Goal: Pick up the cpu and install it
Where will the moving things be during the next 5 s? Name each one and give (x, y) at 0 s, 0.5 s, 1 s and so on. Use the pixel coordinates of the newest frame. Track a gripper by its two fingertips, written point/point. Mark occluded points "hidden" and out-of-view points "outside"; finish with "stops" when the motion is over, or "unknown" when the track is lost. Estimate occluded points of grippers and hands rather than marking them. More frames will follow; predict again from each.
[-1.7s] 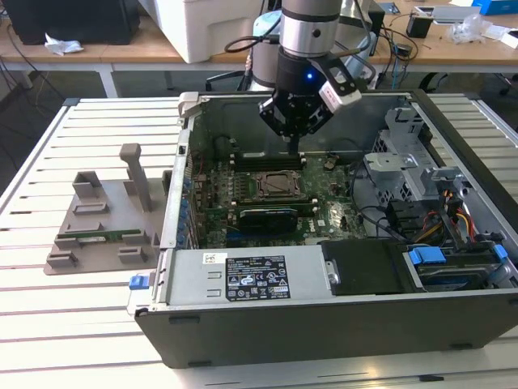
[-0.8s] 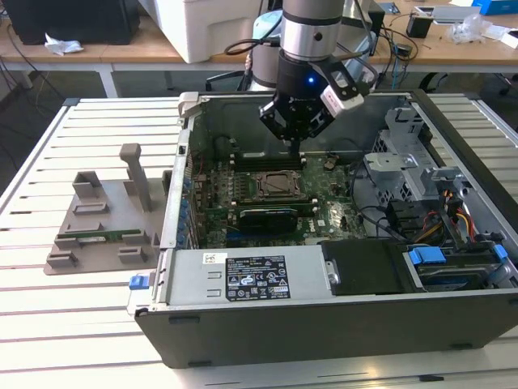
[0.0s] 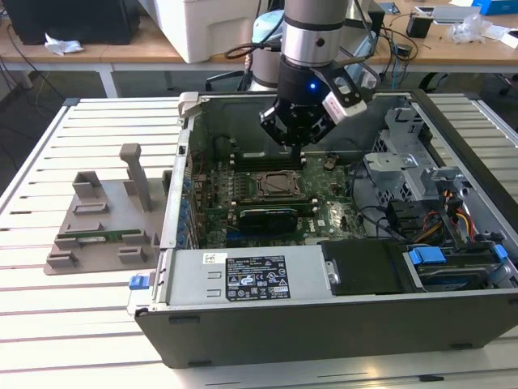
metal CPU socket lever: (295, 185) (295, 185) (295, 185) (295, 185) (295, 185) (295, 185) (294, 185) (290, 188) (286, 191) (282, 193) (279, 196)
gripper: (293, 163)/(293, 163) (294, 167)/(294, 167) (293, 164)/(292, 164) (292, 169)/(292, 169) (291, 174)/(291, 174) (291, 177)/(291, 177) (291, 180)/(290, 180) (286, 184)/(285, 184) (279, 189)/(278, 189) (272, 195)/(272, 195) (265, 199)/(264, 199)

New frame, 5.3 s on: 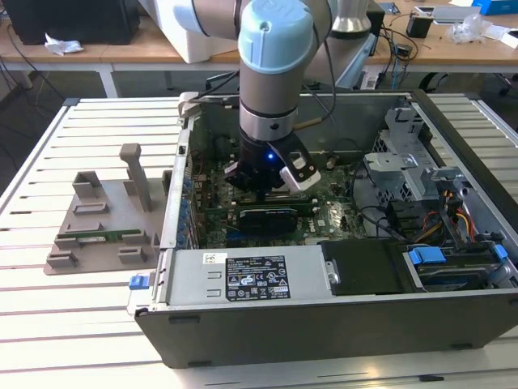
gripper: (259, 200)/(259, 200) (253, 200)/(253, 200) (253, 197)/(252, 197) (252, 196)/(252, 196) (252, 189)/(252, 189) (256, 181)/(256, 181) (266, 181)/(266, 181) (277, 181)/(277, 181) (281, 179)/(280, 179) (282, 165)/(282, 165) (283, 154)/(283, 154)

